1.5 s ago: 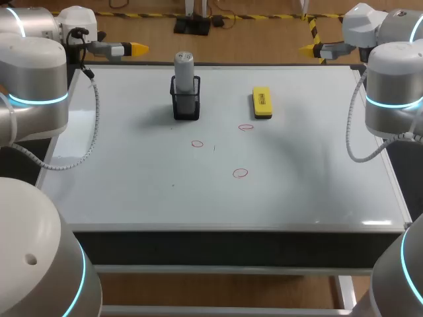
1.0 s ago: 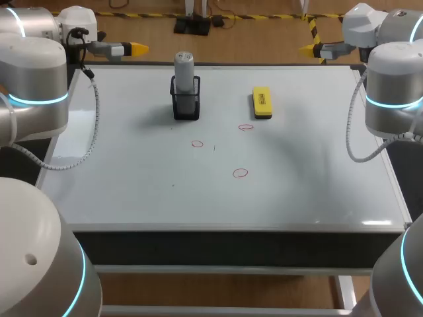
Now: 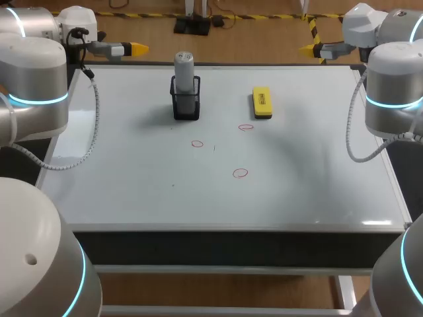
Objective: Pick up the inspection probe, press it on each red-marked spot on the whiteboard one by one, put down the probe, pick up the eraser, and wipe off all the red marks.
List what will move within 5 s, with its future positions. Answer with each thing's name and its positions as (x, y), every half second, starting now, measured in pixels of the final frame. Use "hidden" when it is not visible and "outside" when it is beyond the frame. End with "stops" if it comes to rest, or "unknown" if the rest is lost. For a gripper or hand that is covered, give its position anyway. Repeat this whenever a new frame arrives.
grey cylindrical inspection probe: (185, 84) (185, 84) (185, 84) (185, 84) (185, 84) (185, 84) (185, 83) (184, 75) (182, 56) (172, 50) (150, 66)
robot's left gripper: (124, 40) (149, 50) (170, 59) (187, 67) (193, 73) (195, 69) (194, 69) (193, 62) (191, 42) (182, 27) (156, 43)

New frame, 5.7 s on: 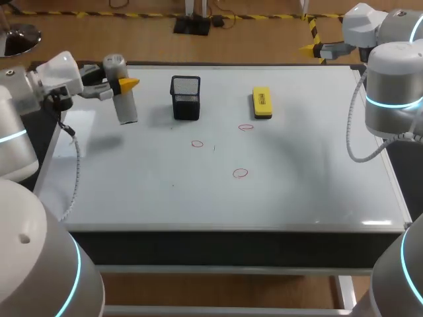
robot's right gripper: (320, 35) (320, 35) (285, 33) (283, 50) (283, 50) (269, 62) (266, 78) (264, 88) (263, 91) (265, 98) (267, 101)

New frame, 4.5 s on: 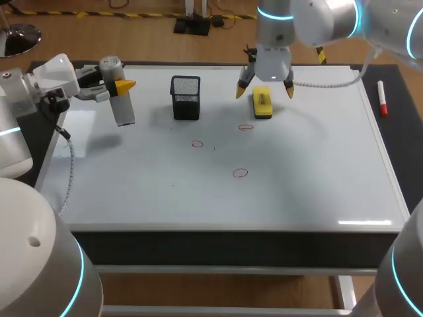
grey cylindrical inspection probe: (117, 91) (117, 91) (117, 91) (117, 91) (117, 91) (118, 91) (122, 91) (149, 93) (175, 101) (185, 106) (191, 110)
yellow whiteboard eraser: (262, 102) (264, 101) (265, 100) (284, 96) (308, 92) (327, 89) stops
robot's left gripper: (123, 73) (123, 73) (123, 73) (123, 73) (123, 73) (123, 73) (125, 74) (156, 76) (183, 85) (192, 91) (199, 94)
robot's right gripper: (265, 98) (267, 101) (266, 102) (277, 91) (311, 90) (329, 90) stops

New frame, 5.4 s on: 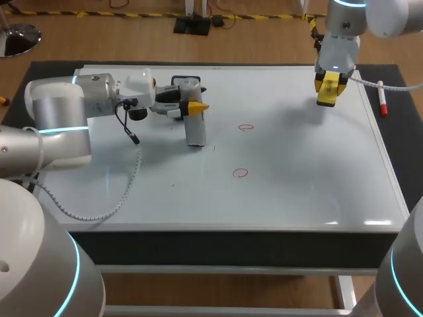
grey cylindrical inspection probe: (192, 112) (193, 114) (193, 114) (181, 106) (151, 103) (117, 102) (112, 103) stops
yellow whiteboard eraser: (329, 89) (329, 89) (329, 89) (329, 89) (329, 89) (329, 89) (326, 89) (293, 100) (253, 117) (223, 131) (203, 138)
robot's left gripper: (201, 96) (202, 98) (202, 99) (193, 93) (158, 83) (125, 84) (118, 85) stops
robot's right gripper: (329, 90) (329, 90) (329, 90) (329, 90) (329, 90) (329, 90) (329, 90) (293, 102) (254, 117) (219, 134) (200, 140)

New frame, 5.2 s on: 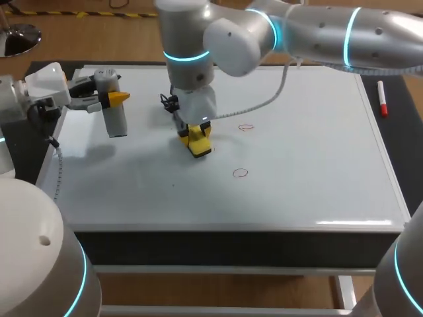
grey cylindrical inspection probe: (111, 103) (111, 103) (111, 103) (111, 103) (111, 103) (111, 103) (111, 103) (118, 102) (134, 98) (184, 97) (214, 93)
yellow whiteboard eraser: (196, 140) (194, 142) (203, 139) (221, 129) (240, 118) (278, 103) (312, 94) (327, 95) stops
robot's left gripper: (118, 85) (118, 85) (118, 85) (118, 85) (118, 85) (118, 85) (118, 85) (118, 85) (143, 80) (194, 81) (227, 78)
robot's right gripper: (197, 140) (194, 141) (203, 140) (219, 138) (237, 120) (280, 104) (317, 95) (327, 97) stops

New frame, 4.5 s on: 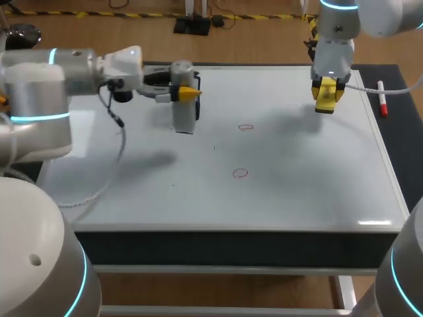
grey cylindrical inspection probe: (184, 97) (214, 93) (234, 92) (246, 92) (248, 94) (250, 96) (250, 97) (249, 99) (249, 99) (249, 99) (238, 102)
robot's left gripper: (194, 81) (227, 78) (250, 74) (258, 76) (262, 81) (261, 82) (260, 82) (258, 84) (258, 85) (258, 85) (255, 78)

